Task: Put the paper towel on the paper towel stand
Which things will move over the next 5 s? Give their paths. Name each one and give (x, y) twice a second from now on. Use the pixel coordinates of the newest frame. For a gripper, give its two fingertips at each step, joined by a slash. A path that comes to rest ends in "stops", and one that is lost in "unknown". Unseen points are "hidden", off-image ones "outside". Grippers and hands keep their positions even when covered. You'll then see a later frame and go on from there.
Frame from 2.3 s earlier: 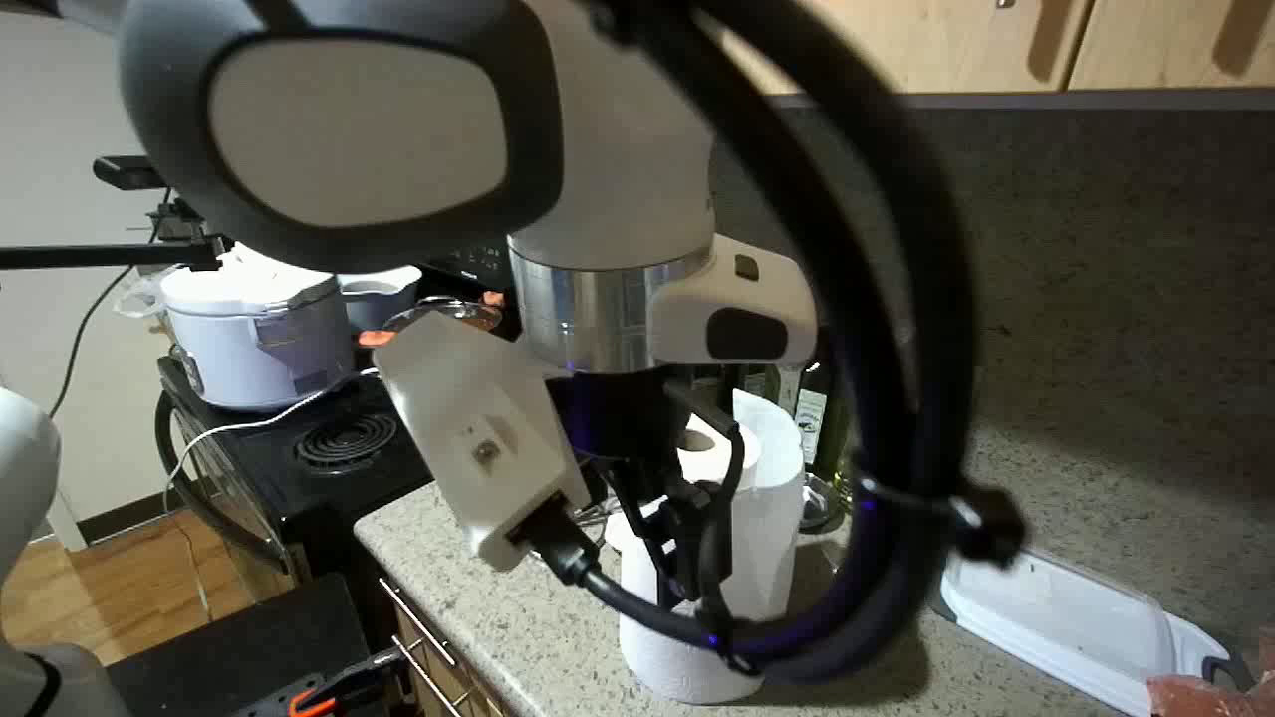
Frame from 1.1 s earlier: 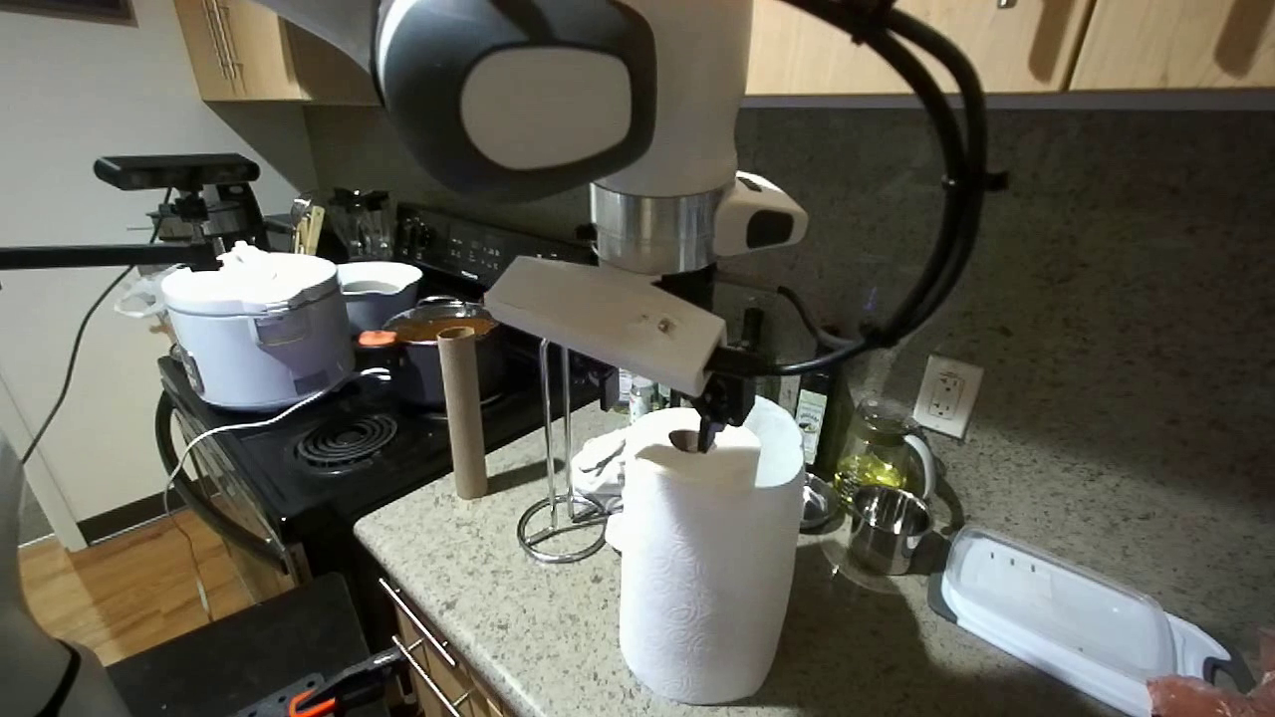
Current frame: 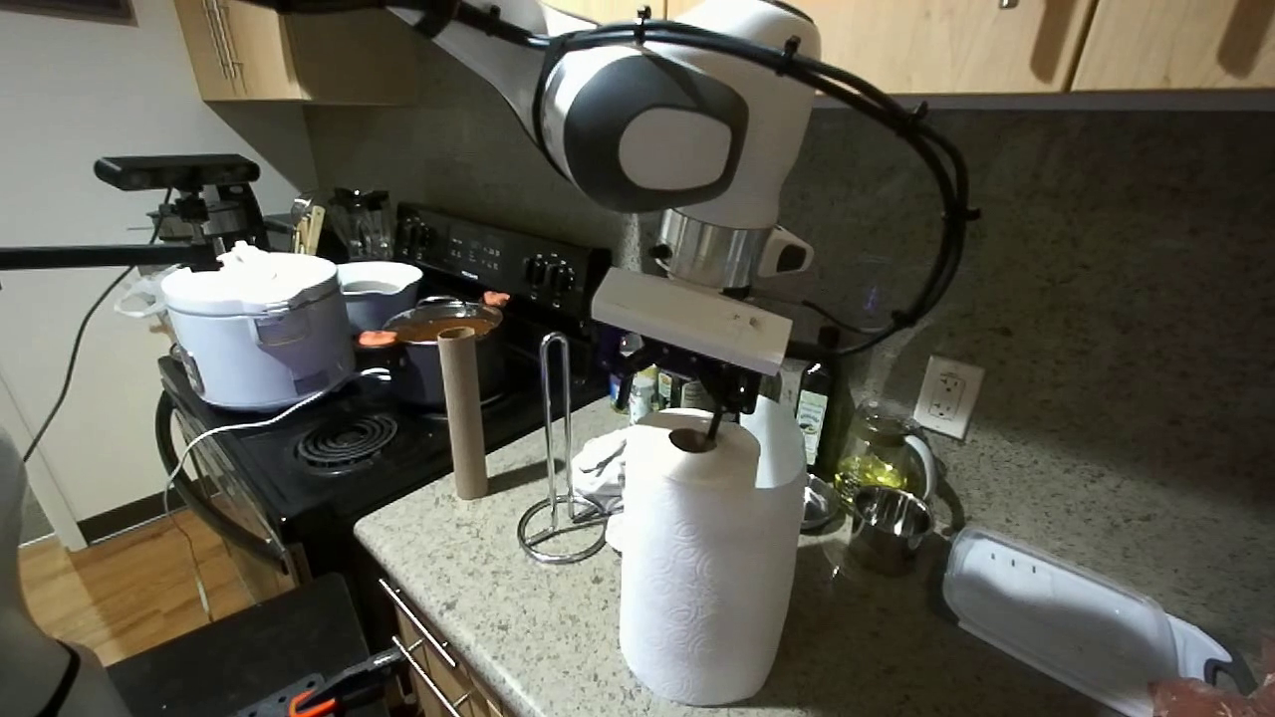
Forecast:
gripper: (706, 431)/(625, 404) (704, 433)/(623, 404) (704, 428)/(622, 400) (702, 433)/(619, 403) (686, 443)/(605, 410) (671, 457)/(591, 423) (668, 471)/(605, 443) (665, 466)/(625, 447) (679, 439)/(638, 423) (673, 426)/(653, 419) (700, 416)/(634, 392)

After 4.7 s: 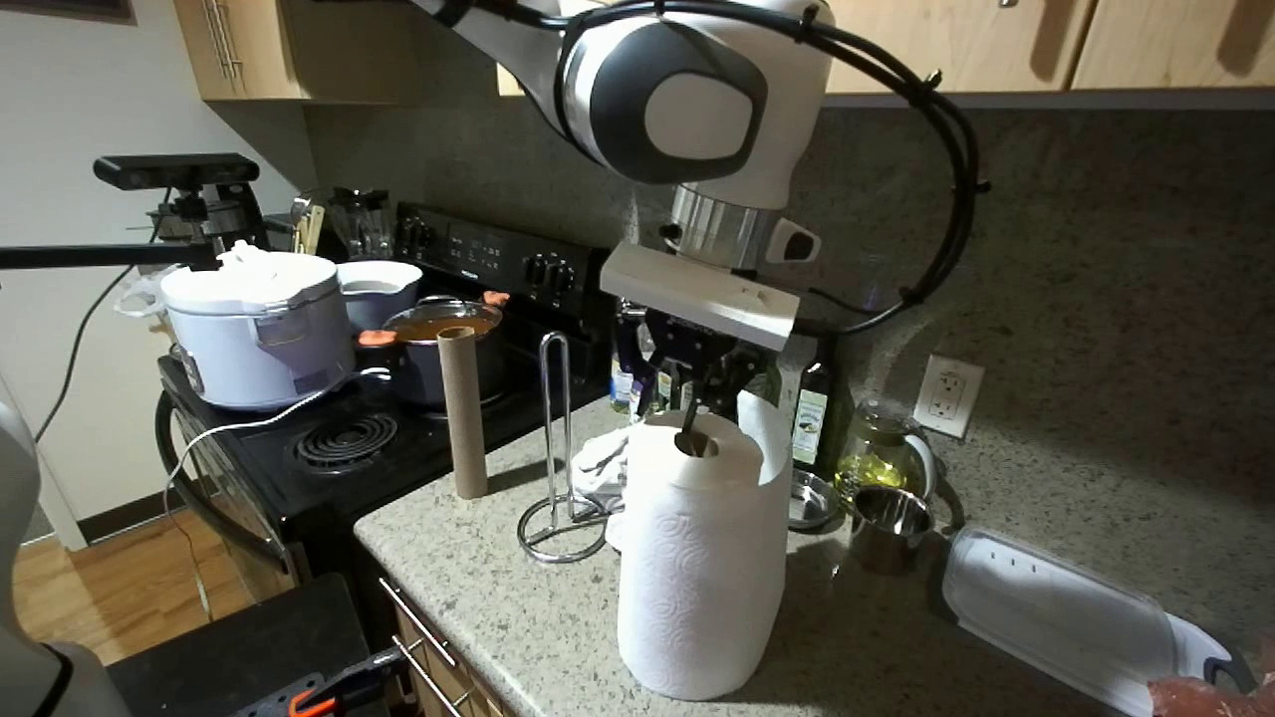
white paper towel roll: (699, 554) (697, 553) (695, 552) (693, 552) (691, 550) (691, 546) (691, 548) (691, 548) (690, 549) (684, 548) (679, 521)
gripper: (685, 425)/(643, 410) (707, 409)/(625, 378) (685, 430)/(605, 393) (677, 450)/(600, 411) (675, 453)/(598, 414) (677, 438)/(600, 402) (679, 438)/(601, 404) (679, 453)/(602, 417) (672, 469)/(604, 437) (655, 466)/(626, 453) (663, 430)/(638, 420)

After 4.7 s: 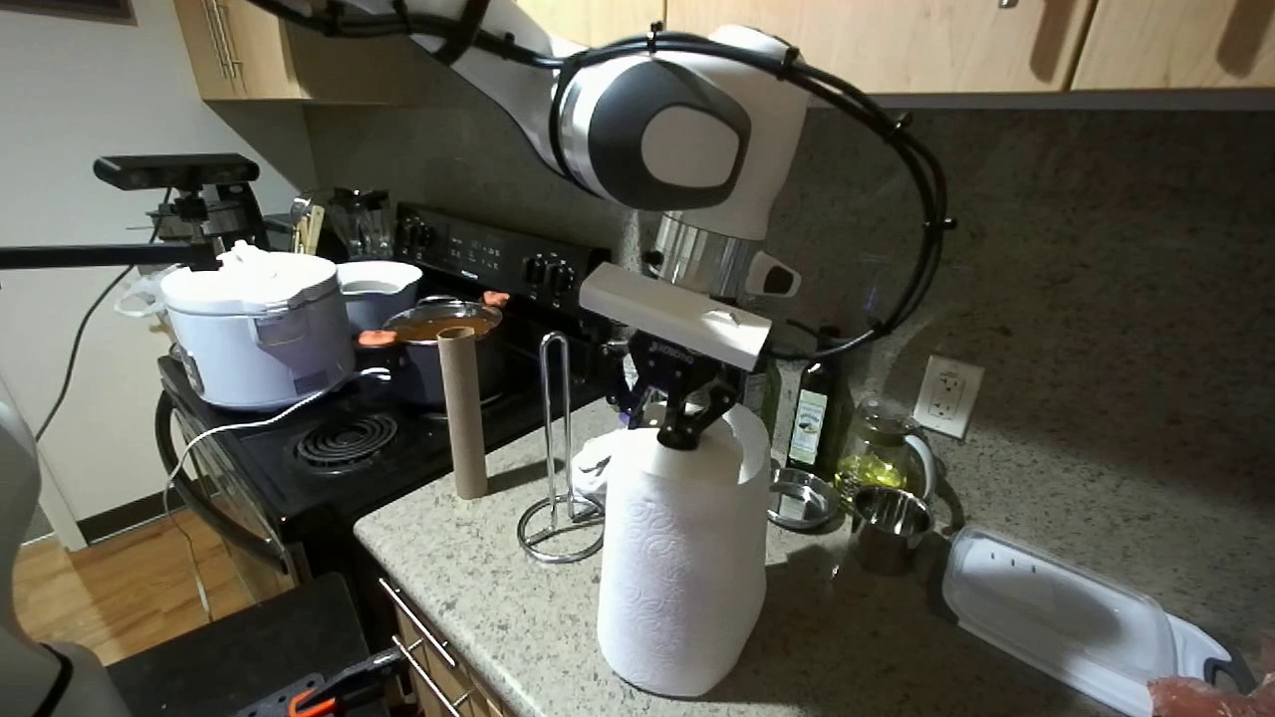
white paper towel roll: (681, 548) (677, 498) (673, 448) (641, 392) (609, 347) (564, 309) (507, 290) (482, 297) (485, 317) (493, 318) (503, 307)
gripper: (656, 456)/(631, 446) (671, 397)/(644, 389) (659, 313)/(632, 310) (629, 235)/(600, 234) (597, 169)/(566, 169) (548, 105)/(515, 106) (479, 75)/(444, 74) (455, 86)/(421, 84) (463, 124)/(431, 122) (481, 128)/(451, 125) (489, 120)/(459, 118)

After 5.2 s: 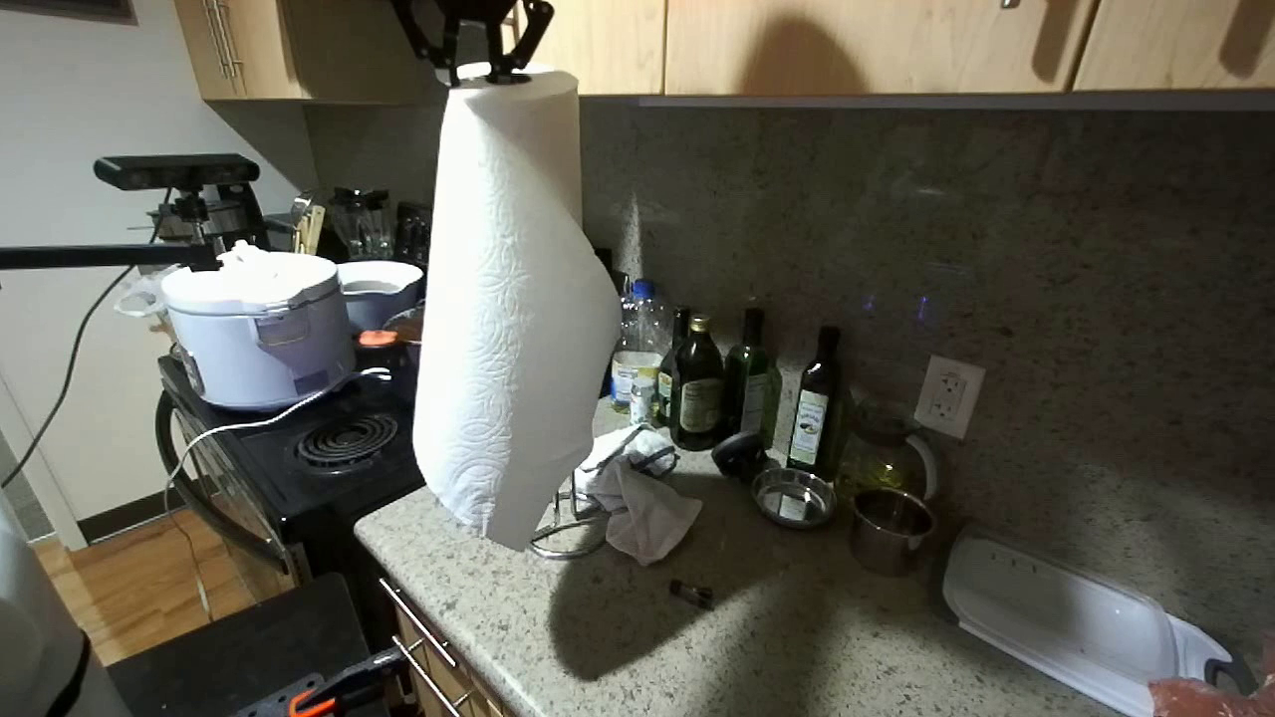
white paper towel roll: (506, 303) (519, 310) (530, 319) (534, 332) (530, 351) (529, 373) (531, 397) (535, 420) (540, 442) (546, 478) (548, 505)
gripper: (489, 115)/(459, 112) (505, 123)/(476, 120) (525, 141)/(497, 138) (527, 152)/(499, 148) (530, 170)/(503, 165) (539, 200)/(513, 194) (548, 231)/(523, 224) (557, 253)/(533, 246) (552, 276)/(528, 269) (541, 317)/(518, 312) (533, 347)/(510, 343)

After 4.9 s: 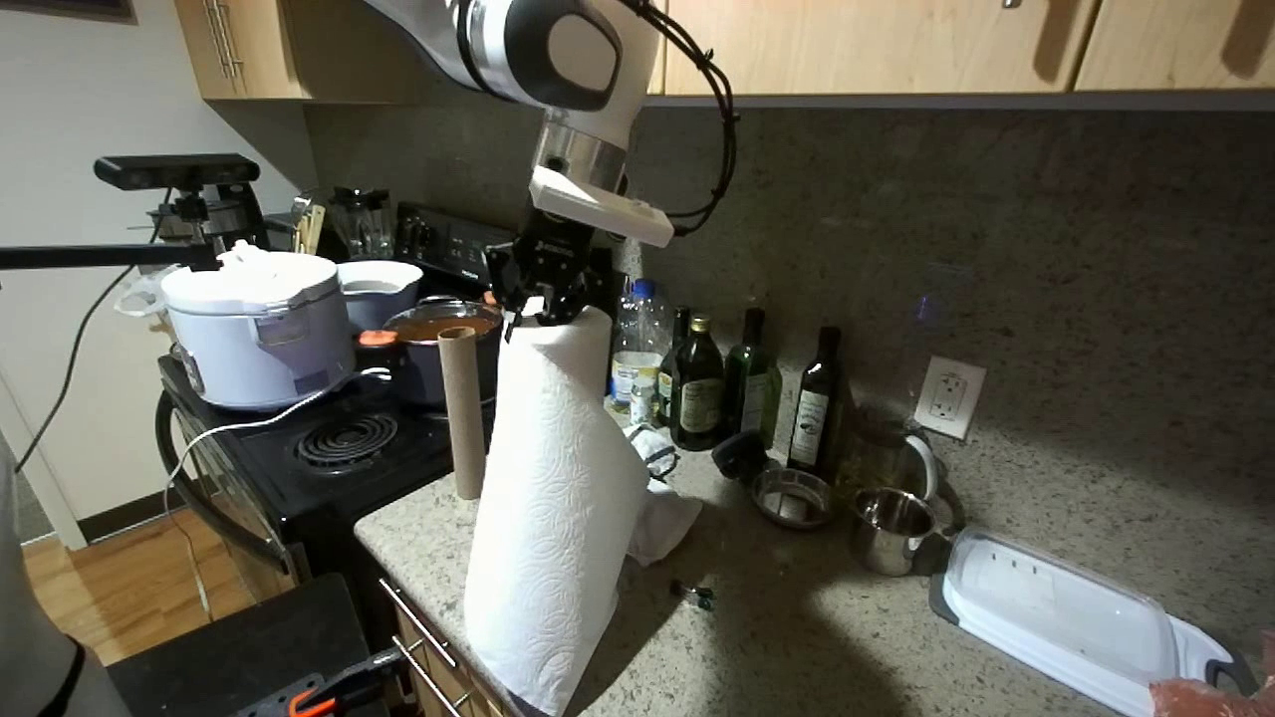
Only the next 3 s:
white paper towel roll: (548, 504) (550, 509) (551, 510) (562, 512) (571, 519) (578, 524) (580, 524)
gripper: (533, 344)/(511, 340) (530, 352)/(508, 349) (529, 352)/(507, 349) (538, 358)/(493, 352) (545, 372)/(489, 366) (555, 342)/(490, 339) (566, 314)/(493, 313)

